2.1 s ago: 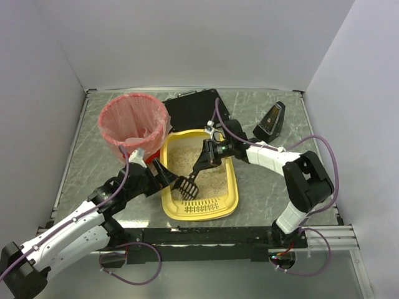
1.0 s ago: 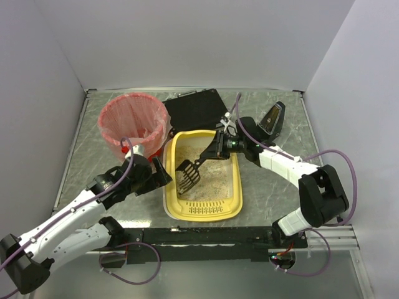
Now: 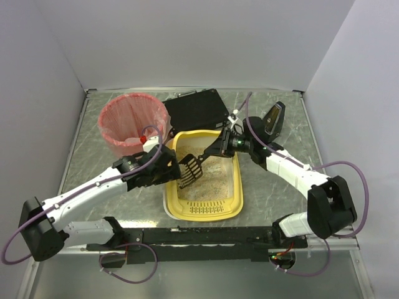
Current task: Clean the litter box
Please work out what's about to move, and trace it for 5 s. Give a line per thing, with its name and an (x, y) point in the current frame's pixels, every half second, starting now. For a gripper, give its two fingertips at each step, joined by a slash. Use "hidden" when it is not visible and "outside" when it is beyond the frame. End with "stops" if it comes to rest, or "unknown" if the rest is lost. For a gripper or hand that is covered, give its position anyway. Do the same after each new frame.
black slotted litter scoop: (194, 168) (201, 165) (208, 162) (210, 162) (212, 160) (214, 158) (215, 156) (215, 156) (216, 158) (214, 157) (201, 138)
pale litter clump: (183, 170) (189, 167) (194, 163) (195, 163) (197, 161) (199, 160) (201, 158) (202, 159) (203, 162) (198, 161) (187, 144)
robot's left gripper: (157, 180)/(179, 174) (153, 181)/(175, 175) (151, 183)/(173, 177) (152, 185)/(174, 179) (152, 186)/(173, 179) (160, 179)/(180, 172) (156, 178)/(175, 169) (149, 181)/(167, 171) (147, 185)/(165, 174) (145, 186)/(163, 175) (137, 191)/(156, 179)
robot's right gripper: (205, 151)/(206, 152) (221, 146)/(222, 146) (226, 149)/(227, 150) (227, 149)/(229, 150) (231, 146)/(232, 147) (233, 148)/(234, 149) (235, 145)/(236, 146) (234, 142)/(235, 143) (235, 146)/(236, 147) (233, 144)/(234, 145) (221, 121)/(222, 122)

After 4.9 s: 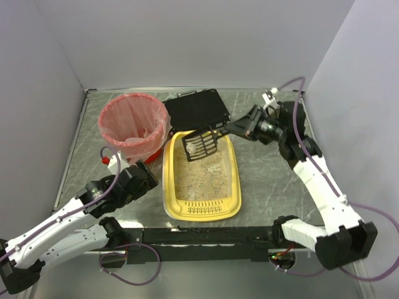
black slotted litter scoop: (206, 141) (173, 117) (149, 107) (142, 113) (174, 106) (202, 145) (207, 143) (202, 157) (192, 167) (189, 177) (190, 185)
red bin with plastic liner: (135, 127) (135, 127) (135, 127) (135, 127) (135, 127) (135, 127) (135, 126) (139, 118) stops
pale litter clump: (191, 148) (170, 129) hidden hidden hidden hidden hidden hidden hidden hidden hidden
robot's left gripper: (138, 190)/(156, 178) (137, 194)/(155, 181) (137, 196)/(155, 183) (141, 197)/(158, 184) (146, 196)/(162, 184) (144, 174)/(161, 161) (131, 163)/(152, 158) (135, 157)/(156, 150) (141, 163)/(161, 154) (145, 176)/(164, 168) (152, 195)/(170, 188)
robot's right gripper: (225, 127)/(226, 128) (171, 90)/(173, 91) (155, 92)/(157, 92) (136, 103)/(138, 101) (190, 90)/(193, 89) (210, 132)/(212, 131) (209, 125)/(211, 124) (204, 147)/(206, 146) (195, 156)/(196, 155) (194, 164)/(195, 163) (194, 178)/(195, 177)

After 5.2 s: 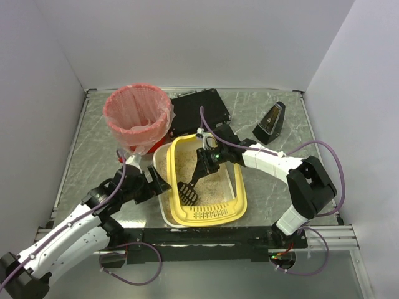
black slotted litter scoop: (190, 188) (190, 188) (189, 188) (186, 189) (181, 190) (180, 187) (183, 182) (183, 177) (184, 173) (185, 172) (191, 162)
yellow litter box: (201, 181) (201, 181) (199, 182) (194, 183) (189, 183) (188, 180) (189, 178) (191, 176) stops
robot's left gripper: (153, 194)/(170, 186) (154, 172)/(174, 165) (154, 171)/(175, 168) (147, 176)/(163, 175) (142, 182)/(157, 181) (141, 180)/(161, 176) (144, 178)/(164, 174) (147, 180)/(166, 177) (153, 181)/(169, 177) (152, 183)/(167, 180) (149, 186)/(164, 185)
robot's right gripper: (193, 178)/(195, 178) (193, 178)/(194, 178) (192, 177)/(193, 177) (191, 178)/(192, 177) (185, 178)/(187, 178) (184, 175)/(185, 175) (192, 168)/(193, 169) (193, 166)/(194, 166) (191, 158)/(193, 159) (196, 158)/(198, 159) (206, 150)/(207, 151)

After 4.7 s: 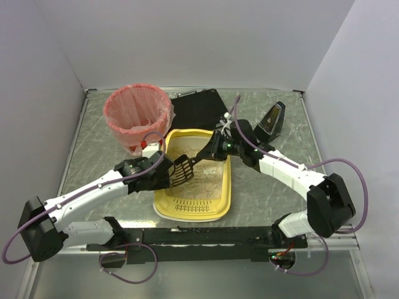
black slotted litter scoop: (185, 167) (196, 157) (198, 159) (199, 161) (202, 157) (173, 107) (158, 98) (176, 79) (199, 108) (204, 148) (208, 162)
pale litter clump: hidden (182, 162) (184, 164) (186, 166) (189, 164) (161, 119) (146, 115) hidden hidden hidden hidden
robot's left gripper: (151, 185)/(166, 183) (149, 187)/(164, 186) (147, 184)/(169, 182) (145, 182)/(167, 178) (133, 185)/(155, 177) (135, 188)/(156, 180) (136, 191)/(155, 181) (144, 202)/(161, 191) (146, 205)/(162, 194) (153, 207)/(167, 196) (155, 205)/(168, 193)
robot's right gripper: (198, 155)/(200, 155) (214, 147)/(215, 148) (215, 152)/(216, 153) (218, 153)/(219, 153) (220, 148)/(221, 149) (196, 98)/(197, 99) (167, 86)/(169, 86) (174, 75)/(176, 73) (220, 105)/(222, 105) (210, 154)/(212, 152) (210, 154)/(212, 153)

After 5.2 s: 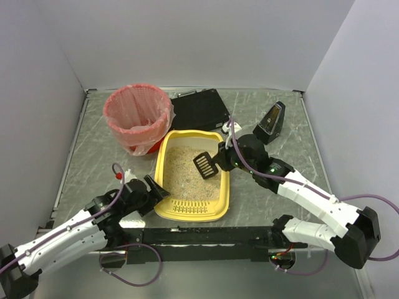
black slotted litter scoop: (209, 164) (214, 179) (218, 184) (218, 185) (212, 184) (207, 184) (203, 184) (203, 173) (216, 153) (226, 149) (225, 154)
yellow litter box: (192, 176) (196, 173) (207, 170) (208, 171) (208, 171) (209, 171) (211, 171) (214, 169) (218, 169) (220, 169) (222, 164)
robot's left gripper: (156, 205)/(169, 193) (160, 197)/(171, 189) (167, 181)/(179, 178) (162, 178)/(181, 175) (165, 198)/(179, 189) (172, 198)/(185, 189) (166, 184)/(179, 174) (169, 172)/(184, 164) (169, 166)/(185, 158) (171, 181)/(185, 172) (179, 165)/(184, 161)
robot's right gripper: (214, 158)/(216, 156) (220, 171)/(222, 170) (225, 179)/(227, 178) (226, 179)/(228, 178) (221, 179)/(223, 178) (218, 180)/(219, 179) (209, 178)/(211, 177) (205, 171)/(207, 170) (223, 148)/(225, 147) (231, 146)/(233, 146) (231, 146)/(234, 146)

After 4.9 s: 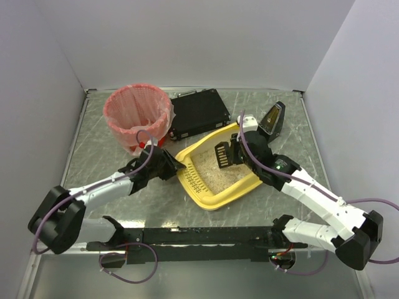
black slotted litter scoop: (226, 153) (220, 158) (207, 169) (212, 142) (201, 141) (217, 145) (204, 149) (201, 152) (207, 153) (217, 149) (228, 143)
red bin with plastic liner: (139, 118) (138, 109) stops
robot's left gripper: (179, 171)/(184, 166) (177, 155)/(183, 152) (173, 156)/(181, 153) stops
robot's right gripper: (230, 149)/(233, 149) (226, 150)/(228, 150) (210, 162)/(212, 161) (218, 137)/(221, 137) (209, 132)/(212, 132) (222, 135)/(224, 135) (210, 142)/(213, 142) (204, 145)/(206, 145) (225, 139)/(228, 139) (206, 158)/(207, 157) (219, 145)/(221, 144)

